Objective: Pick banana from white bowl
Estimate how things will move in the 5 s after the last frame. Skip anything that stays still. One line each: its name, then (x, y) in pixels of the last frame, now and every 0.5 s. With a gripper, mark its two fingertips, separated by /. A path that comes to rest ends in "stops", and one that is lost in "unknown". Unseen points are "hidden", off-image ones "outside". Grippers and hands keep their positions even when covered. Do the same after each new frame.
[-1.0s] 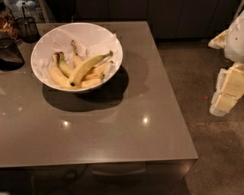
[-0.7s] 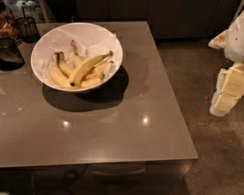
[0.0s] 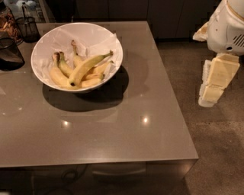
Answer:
robot gripper: (205, 105)/(194, 38) (188, 98)/(172, 34) (179, 96)/(162, 31) (158, 81)/(143, 24) (136, 65)/(124, 21) (127, 63)/(113, 22) (118, 60)/(103, 24) (112, 59)/(94, 28) (110, 64)/(91, 36) (104, 67)/(86, 41) (99, 66)/(83, 44)

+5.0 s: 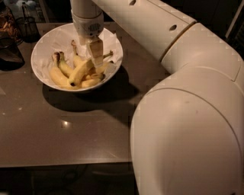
yellow banana: (87, 66) (87, 66) (87, 66) (87, 66) (87, 66) (87, 66) (87, 67) (86, 66) (86, 65) (83, 67) (79, 69)
robot gripper: (99, 66)/(83, 44) (94, 64)/(83, 50) (91, 65)/(82, 54) (92, 68)/(83, 58) (93, 70)/(84, 61) (95, 72)/(86, 62) (97, 70)/(89, 60) (98, 69)/(90, 58) (100, 67)/(92, 54) (97, 70)/(89, 54) (94, 72)/(87, 53)

